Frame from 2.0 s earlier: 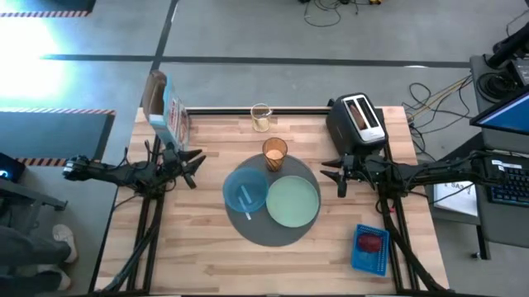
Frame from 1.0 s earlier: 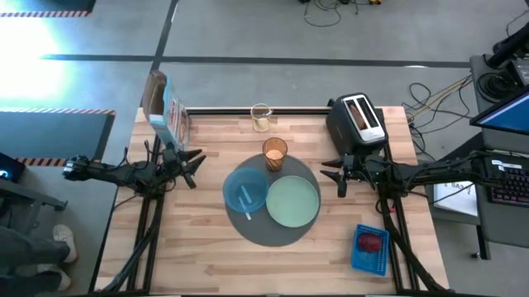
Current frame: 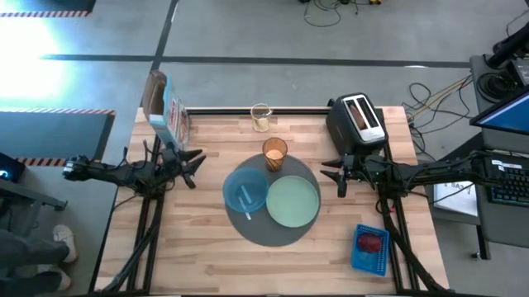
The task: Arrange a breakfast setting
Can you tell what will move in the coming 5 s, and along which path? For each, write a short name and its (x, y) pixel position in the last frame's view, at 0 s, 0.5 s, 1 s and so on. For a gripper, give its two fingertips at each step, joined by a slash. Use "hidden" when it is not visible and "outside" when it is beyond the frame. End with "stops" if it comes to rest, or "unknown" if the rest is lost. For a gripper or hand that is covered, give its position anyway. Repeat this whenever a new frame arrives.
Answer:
robot's left gripper: (203, 151)/(206, 156) (203, 152)/(206, 157) (199, 147)/(203, 151) (199, 146)/(202, 150) (200, 149)/(203, 154) (192, 155)/(199, 160) (181, 167)/(189, 172) (174, 162)/(186, 164) (171, 157)/(184, 157) (167, 148)/(180, 149) (163, 146)/(176, 147)

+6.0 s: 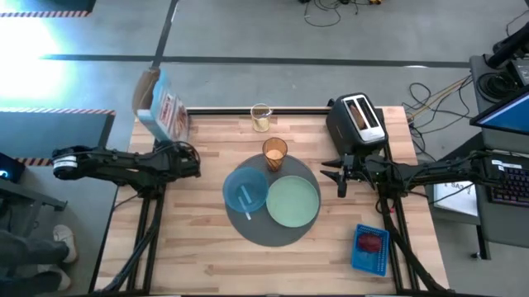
light blue cereal box: (164, 110) (169, 111) (169, 110) (171, 111) (174, 112) (176, 113) (188, 112) (201, 111) (204, 115) (202, 133) (198, 153)
robot's left gripper: (165, 145)/(178, 143) (172, 143)/(184, 141) (172, 139)/(185, 136) (174, 138)/(187, 135) (176, 137)/(185, 136) (182, 139)/(191, 138) (191, 142)/(199, 142) (196, 138)/(205, 140) (188, 139)/(197, 143) (180, 154)/(187, 160) (170, 168)/(177, 174)

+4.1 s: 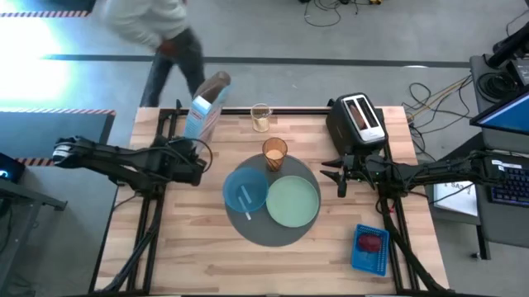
light blue cereal box: (204, 116) (201, 137) (198, 157) (194, 179) (188, 205) (183, 212) (186, 213) (192, 213) (191, 218) (198, 212) (199, 210)
robot's left gripper: (185, 141)/(194, 146) (179, 158)/(186, 164) (170, 170)/(176, 176) (165, 195)/(170, 204) (155, 220)/(159, 230) (151, 221)/(156, 230) (152, 221)/(157, 230) (163, 217)/(169, 224) (164, 218)/(170, 224) (172, 212)/(179, 216) (174, 210)/(182, 214)

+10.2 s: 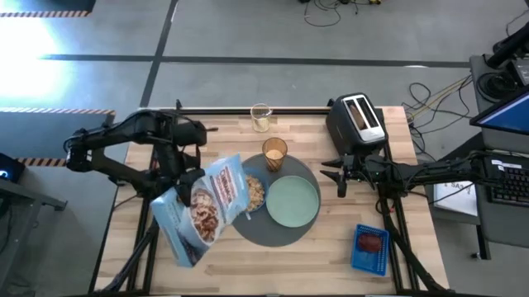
light blue cereal box: (200, 209) (200, 203) (200, 204) (199, 205) (201, 203) (203, 198) (211, 190) (214, 177) (214, 162) (207, 149) (202, 137)
robot's left gripper: (178, 205)/(187, 205) (177, 205)/(186, 206) (174, 208)/(180, 212) (172, 207)/(176, 215) (175, 202)/(179, 210) (177, 202)/(180, 206) (178, 199)/(180, 203) (183, 192)/(185, 197) (188, 180)/(191, 184) (189, 169)/(192, 173) (188, 160)/(192, 163)

